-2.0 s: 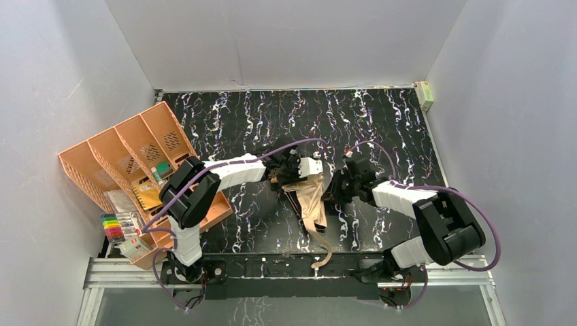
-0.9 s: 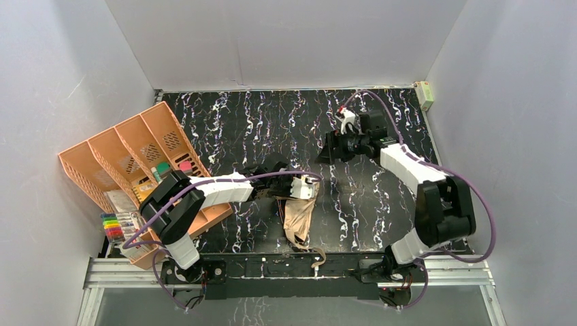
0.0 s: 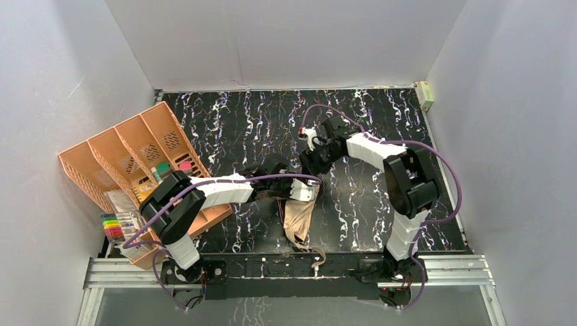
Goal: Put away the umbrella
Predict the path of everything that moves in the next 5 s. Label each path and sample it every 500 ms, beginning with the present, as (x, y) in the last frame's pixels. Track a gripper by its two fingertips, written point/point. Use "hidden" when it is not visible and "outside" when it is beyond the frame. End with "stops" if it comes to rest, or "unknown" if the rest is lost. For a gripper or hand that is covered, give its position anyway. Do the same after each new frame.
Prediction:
robot's left gripper: (291, 180)/(290, 187) (290, 181)/(289, 188) (289, 181)/(288, 188) (289, 182)/(287, 189) (286, 183)/(286, 190) (281, 167)/(284, 184) (245, 149)/(261, 163) (245, 140)/(261, 152) (272, 157)/(281, 173) (283, 178)/(289, 195) (282, 187)/(287, 203)
robot's right gripper: (300, 185)/(309, 176) (300, 187)/(310, 177) (299, 179)/(308, 168) (298, 192)/(308, 182) (300, 195)/(304, 191) (301, 196)/(305, 191) (300, 197)/(304, 188) (296, 194)/(298, 184) (297, 196)/(298, 186) (300, 197)/(301, 187) (303, 198)/(304, 188)

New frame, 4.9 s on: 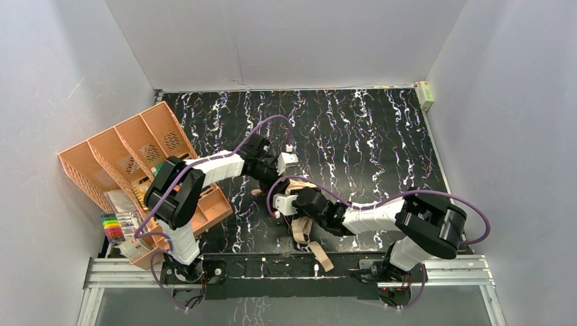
robot's left gripper: (281, 189)/(285, 203) (288, 195)/(288, 198) (288, 196)/(289, 200) (286, 192)/(286, 196) (285, 190)/(285, 195) (287, 185)/(287, 191) (287, 184)/(287, 190) (283, 180)/(285, 193) (270, 161)/(284, 185) (263, 156)/(278, 174) (279, 168)/(286, 187)
robot's right gripper: (305, 198)/(306, 188) (309, 198)/(309, 188) (308, 209)/(312, 189) (318, 191)/(333, 173) (313, 178)/(324, 166) (305, 184)/(312, 171) (306, 197)/(311, 184) (307, 194)/(308, 189) (308, 193)/(309, 185) (305, 190)/(306, 181) (305, 191)/(305, 182)

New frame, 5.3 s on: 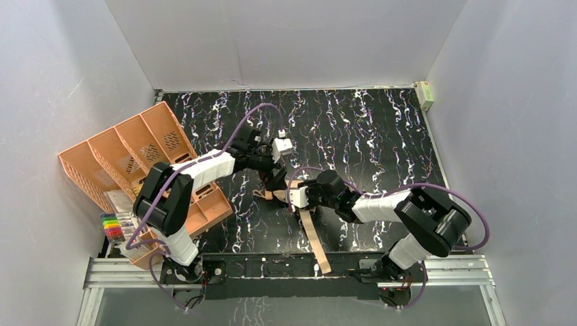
beige folding umbrella: (298, 198) (298, 198) (298, 197) (298, 196) (298, 196) (298, 195) (299, 194) (300, 192) (297, 184) stops
robot's left gripper: (282, 169)/(287, 188) (289, 183)/(291, 199) (292, 192)/(292, 197) (293, 193)/(294, 199) (292, 191)/(293, 196) (292, 190)/(292, 196) (291, 186)/(292, 192) (292, 186)/(294, 192) (289, 177)/(291, 183) stops
robot's right gripper: (305, 191)/(305, 182) (305, 192)/(305, 183) (306, 193)/(306, 184) (307, 206)/(309, 181) (308, 203)/(322, 194) (304, 223)/(316, 224) (310, 229)/(310, 229) (312, 232)/(312, 232) (302, 224)/(316, 224) (323, 181)/(345, 182) (324, 159)/(345, 153)

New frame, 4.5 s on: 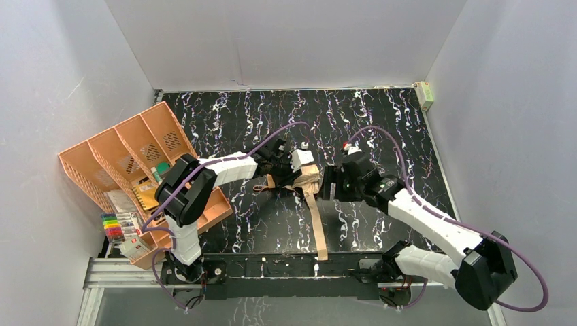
robot's left gripper: (289, 176)/(291, 182) (291, 178)/(293, 185) (294, 179)/(296, 186) (296, 179)/(296, 186) (296, 179)/(297, 186) (296, 179)/(297, 187) (294, 182)/(294, 189) (289, 177)/(293, 191) (270, 166)/(278, 178) (287, 171)/(292, 186) (289, 181)/(292, 194)
robot's right gripper: (318, 194)/(340, 195) (326, 163)/(347, 162) (315, 162)/(329, 149) (310, 174)/(314, 158) (311, 181)/(312, 166) (311, 188)/(311, 174) (310, 190)/(310, 182) (308, 188)/(309, 179) stops

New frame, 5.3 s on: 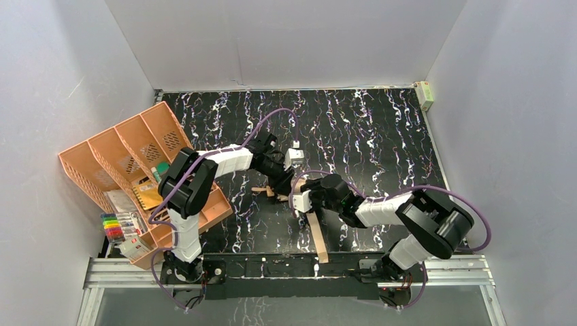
robot's left gripper: (291, 190)/(292, 195) (290, 189)/(290, 195) (291, 186)/(292, 192) (294, 187)/(295, 194) (297, 183)/(298, 190) (297, 183)/(297, 190) (297, 184)/(298, 190) (293, 181)/(297, 196) (263, 158)/(279, 175) (286, 165)/(294, 184) (294, 178)/(298, 194)
robot's right gripper: (307, 193)/(306, 182) (312, 202)/(312, 183) (323, 183)/(332, 167) (313, 178)/(318, 164) (311, 179)/(310, 165) (311, 190)/(310, 176) (311, 189)/(312, 181) (310, 190)/(311, 181) (310, 194)/(311, 181) (310, 196)/(311, 183) (311, 198)/(311, 186)

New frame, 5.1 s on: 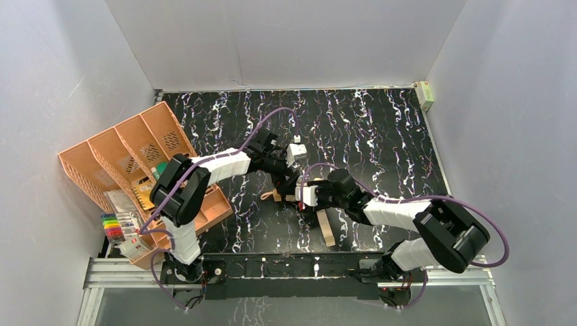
beige folding umbrella: (300, 196) (302, 196) (303, 195) (305, 195) (306, 195) (306, 194) (305, 192) (304, 190) (301, 186) stops
robot's left gripper: (294, 177)/(298, 194) (298, 185)/(301, 198) (301, 188)/(303, 200) (304, 195)/(304, 197) (303, 194)/(303, 198) (300, 193)/(302, 198) (299, 191)/(300, 196) (298, 191)/(300, 195) (296, 189)/(299, 193) (294, 183)/(297, 187) (293, 183)/(296, 187)
robot's right gripper: (311, 198)/(311, 185) (312, 198)/(312, 186) (313, 197)/(315, 185) (313, 198)/(314, 186) (308, 202)/(316, 183) (324, 201)/(339, 201) (329, 227)/(347, 230) (332, 230)/(341, 231) (326, 232)/(326, 232) (316, 246)/(316, 246) (330, 220)/(348, 224)

